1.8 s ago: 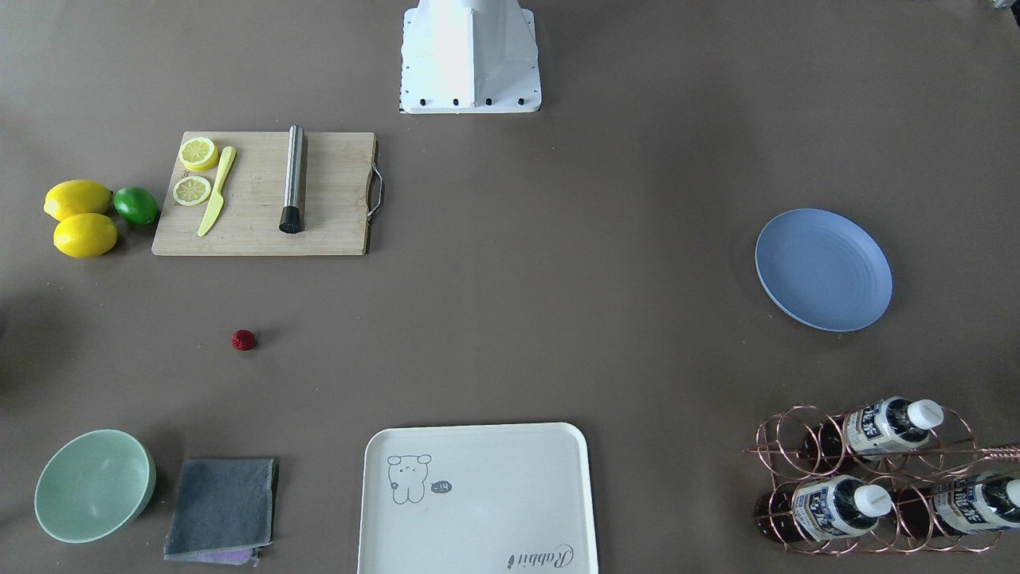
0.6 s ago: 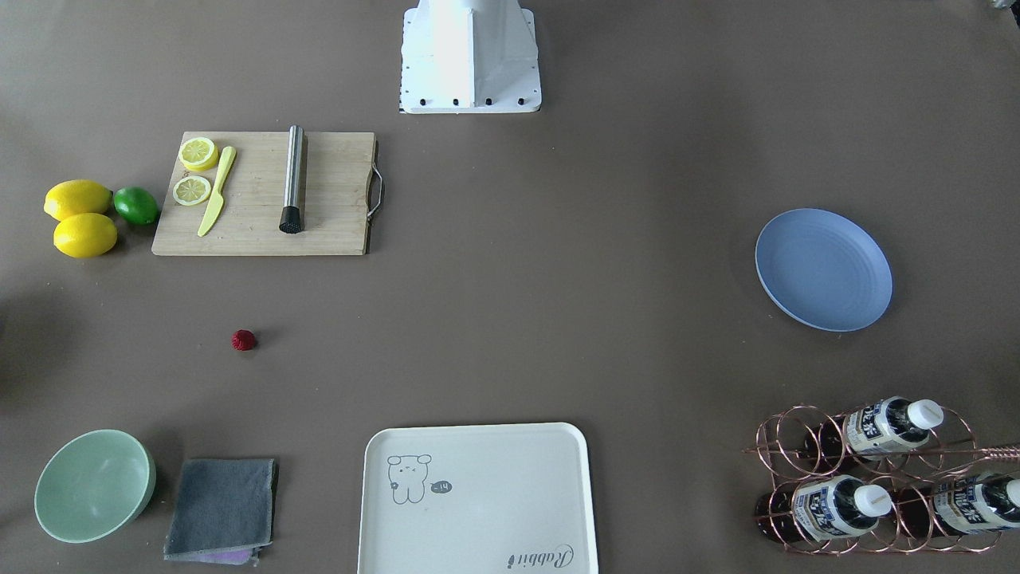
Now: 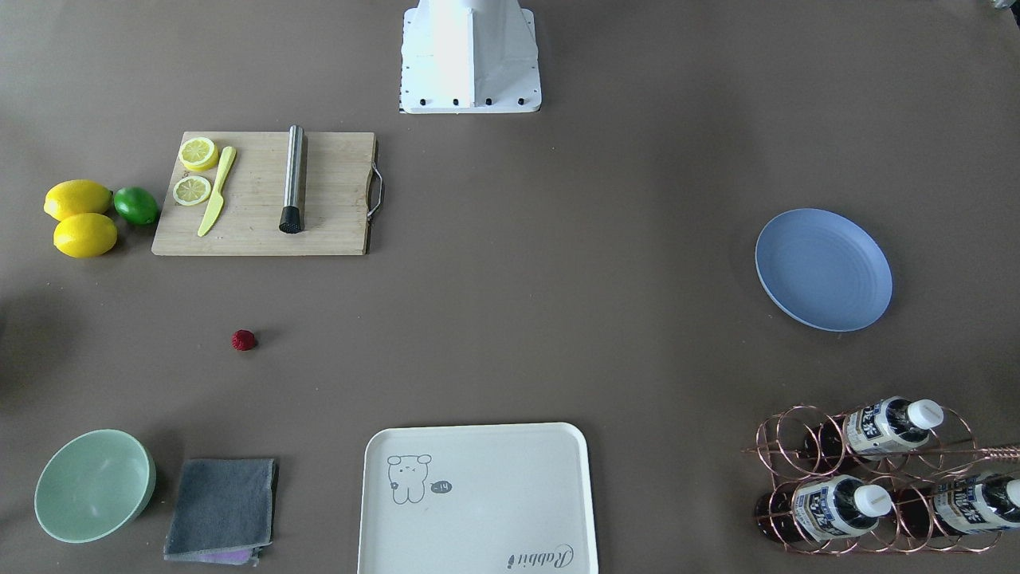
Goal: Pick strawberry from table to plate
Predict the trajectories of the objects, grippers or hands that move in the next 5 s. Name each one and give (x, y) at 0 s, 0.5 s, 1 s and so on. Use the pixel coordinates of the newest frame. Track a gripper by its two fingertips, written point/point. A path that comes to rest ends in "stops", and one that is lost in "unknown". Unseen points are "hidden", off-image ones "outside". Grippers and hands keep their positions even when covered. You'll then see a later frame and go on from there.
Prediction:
blue plate: (824, 269) (824, 269) (824, 269) (824, 269) (824, 269) (824, 269) (824, 269) (824, 269) (774, 276) (723, 283) (647, 282)
robot's left gripper: outside outside outside (994, 196)/(943, 189) (957, 246)/(910, 242) (920, 261)/(879, 257) (901, 267)/(865, 264) (879, 269)/(876, 269) (870, 272)/(867, 272) (800, 272)/(798, 272) (685, 263)/(684, 264)

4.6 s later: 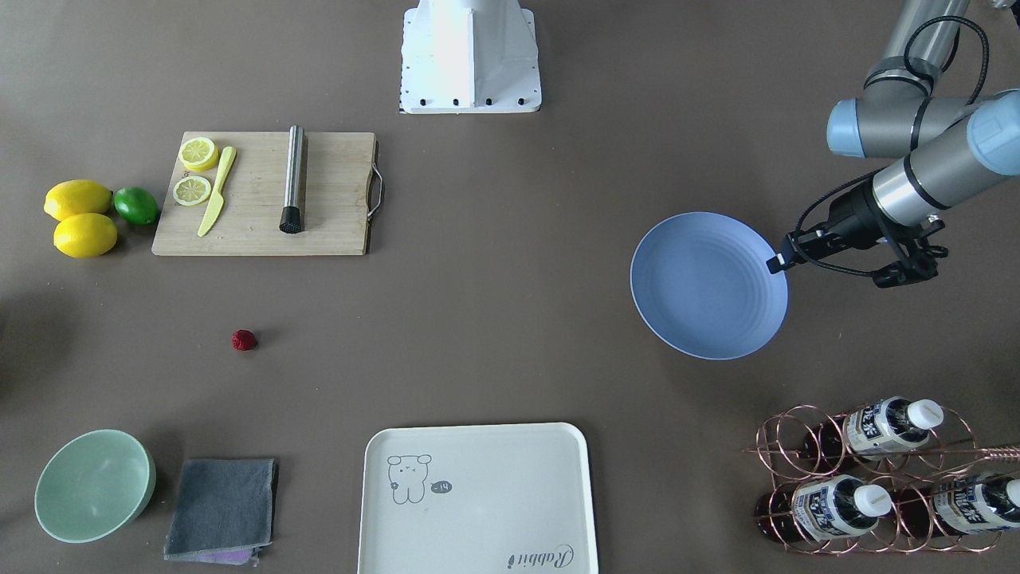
blue plate: (709, 285) (623, 281) (537, 277) (490, 274) stops
red strawberry: (244, 340) (244, 340) (244, 340) (244, 340) (244, 340) (244, 340) (244, 340) (243, 340) (242, 341) (245, 336) (258, 319)
robot's left gripper: (772, 269)/(770, 269) (659, 262)/(657, 262) (576, 254)/(574, 255) (547, 245)/(545, 245) (551, 244)/(543, 247) (573, 235)/(533, 246) (578, 237)/(538, 249) (593, 230)/(551, 243) (598, 228)/(557, 242) (600, 229)/(559, 242) (621, 225)/(583, 238)
robot's right gripper: outside outside outside (40, 233)/outside (91, 248)/(29, 272) (198, 289)/(137, 314) (247, 331)/(193, 350) (247, 334)/(194, 349) (264, 334)/(218, 349) (254, 345)/(231, 353) (269, 326)/(249, 334)

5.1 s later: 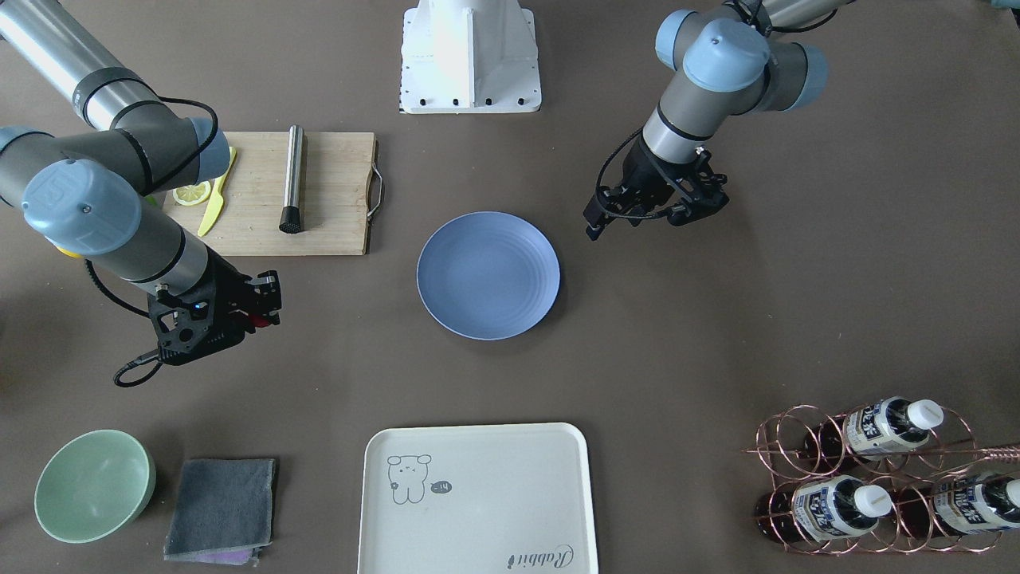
red strawberry: (260, 317) hidden hidden hidden hidden (483, 268) stops
robot's left gripper: (630, 223)/(591, 236) (743, 215)/(698, 223) (837, 214)/(789, 217) (861, 208)/(814, 211) (862, 208)/(815, 211) (872, 201)/(825, 204) (931, 187)/(879, 185) (988, 171)/(935, 166) outside/(1000, 150) outside/(1016, 152) outside
robot's right gripper: (277, 321)/(257, 328) (392, 269)/(372, 274) (475, 252)/(456, 254) (498, 267)/(479, 268) (507, 276)/(470, 278) (495, 264)/(435, 268) (278, 259)/(208, 270) outside outside outside outside

